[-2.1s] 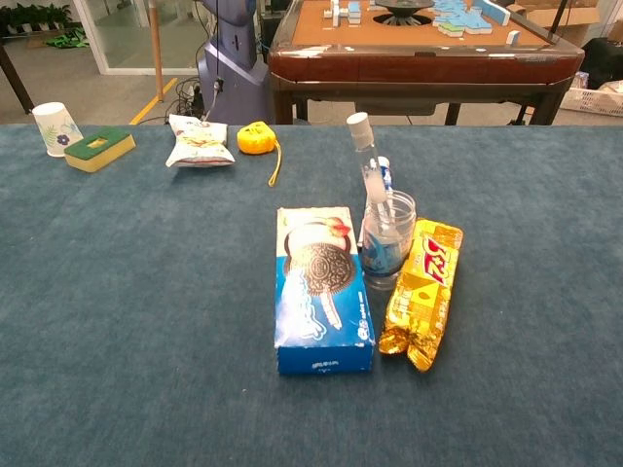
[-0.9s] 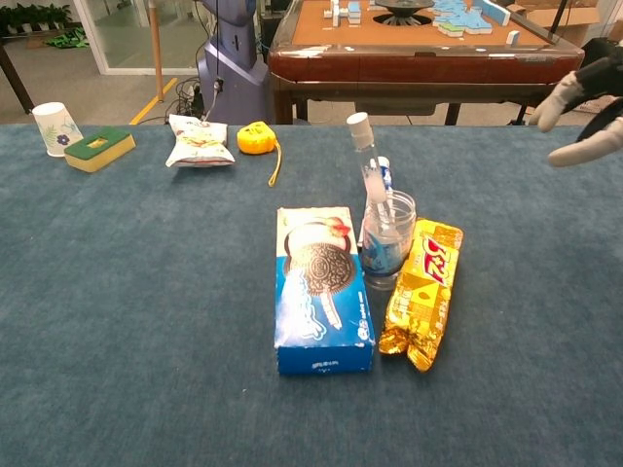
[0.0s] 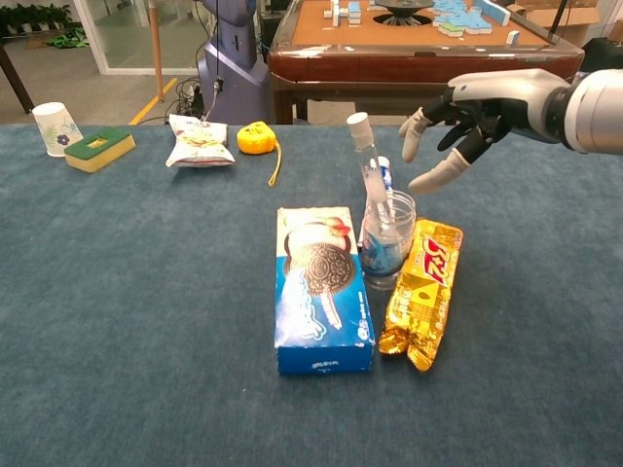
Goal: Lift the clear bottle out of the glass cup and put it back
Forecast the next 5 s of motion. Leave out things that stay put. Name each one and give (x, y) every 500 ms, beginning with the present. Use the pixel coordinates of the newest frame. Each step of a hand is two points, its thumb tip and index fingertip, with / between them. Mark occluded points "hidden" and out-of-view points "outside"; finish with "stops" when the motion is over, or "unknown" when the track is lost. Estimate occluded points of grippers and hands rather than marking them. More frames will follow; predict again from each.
clear tube bottle with white cap: (376, 192) (376, 192) (376, 192) (376, 192) (376, 191) (378, 184) (380, 164) (386, 119) (397, 92) (439, 59) (480, 54)
five-fingered robot hand: (411, 188)/(407, 160) (385, 197)/(383, 167) (371, 196)/(372, 169) (369, 191)/(373, 171) (363, 193)/(370, 174) (366, 185)/(371, 166) (367, 165)/(368, 143) (372, 116)/(380, 104) (384, 81)/(394, 67) (430, 36)/(441, 21) (472, 35)/(481, 18)

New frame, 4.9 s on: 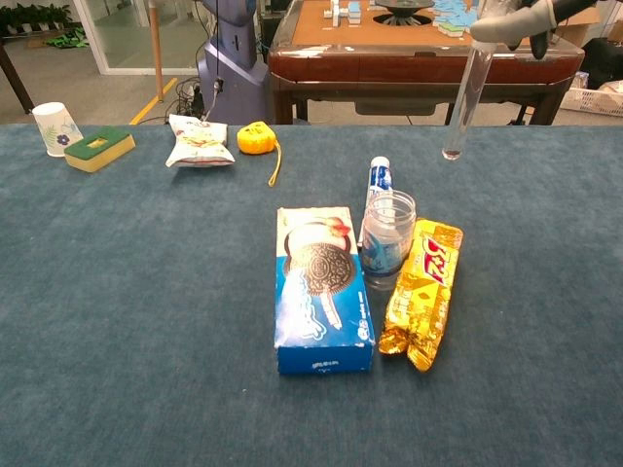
clear tube bottle with white cap: (480, 51) (481, 69) (491, 88) (488, 87) (490, 85) (501, 92) (500, 85) (507, 88) (492, 74) (494, 91) (447, 67)
five-fingered robot hand: (472, 31)/(481, 14) (473, 51)/(480, 33) (481, 75)/(486, 60) (481, 70)/(486, 56) (485, 67)/(490, 53) (494, 80)/(498, 65) (495, 71)/(499, 56) (500, 79)/(504, 64) (491, 52)/(496, 38) (486, 77)/(492, 62) (442, 37)/(451, 23)

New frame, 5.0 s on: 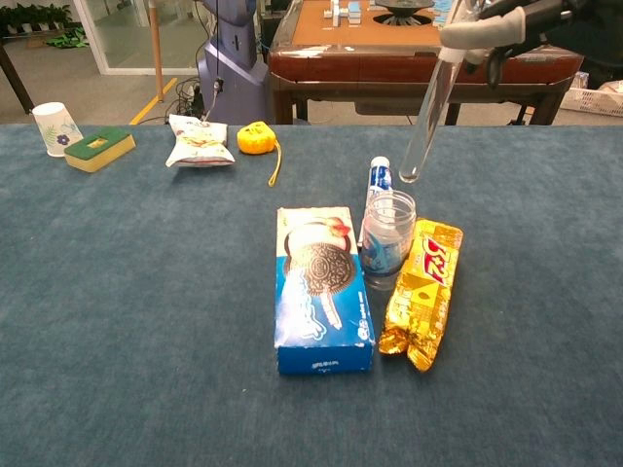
clear tube bottle with white cap: (447, 67) (405, 86) (403, 103) (392, 126) (390, 153) (391, 173) (396, 191) (413, 197) stops
five-fingered robot hand: (442, 37)/(451, 23) (396, 66)/(406, 53) (391, 88)/(400, 75) (379, 121)/(386, 107) (376, 149)/(383, 136) (377, 170)/(383, 155) (380, 187)/(383, 169) (385, 194)/(383, 165) (386, 170)/(386, 140) (426, 122)/(425, 89) (562, 100)/(564, 58)

